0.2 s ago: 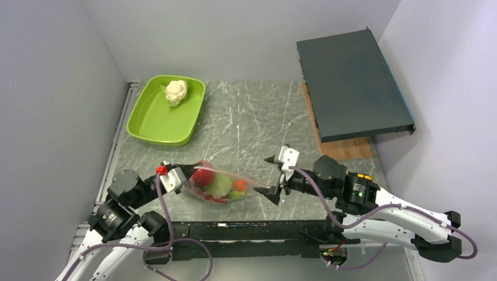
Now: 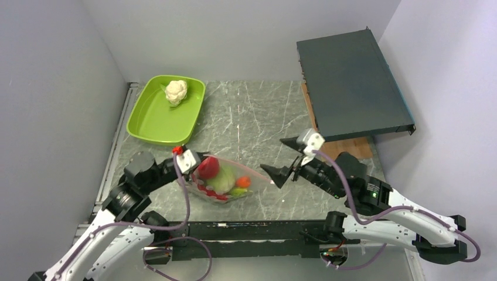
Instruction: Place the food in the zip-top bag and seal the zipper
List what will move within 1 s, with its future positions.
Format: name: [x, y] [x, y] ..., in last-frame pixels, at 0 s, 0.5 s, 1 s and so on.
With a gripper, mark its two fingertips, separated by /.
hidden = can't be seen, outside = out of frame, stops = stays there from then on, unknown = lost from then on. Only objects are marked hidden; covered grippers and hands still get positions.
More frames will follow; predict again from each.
clear zip-top bag filled with food: [225, 179] [231, 160] [236, 149]
robot's left gripper: [210, 153]/[210, 153] [233, 130]/[233, 130] [234, 113]/[247, 126]
robot's right gripper: [261, 164]/[279, 140] [275, 144]/[299, 127] [285, 139]/[311, 126]

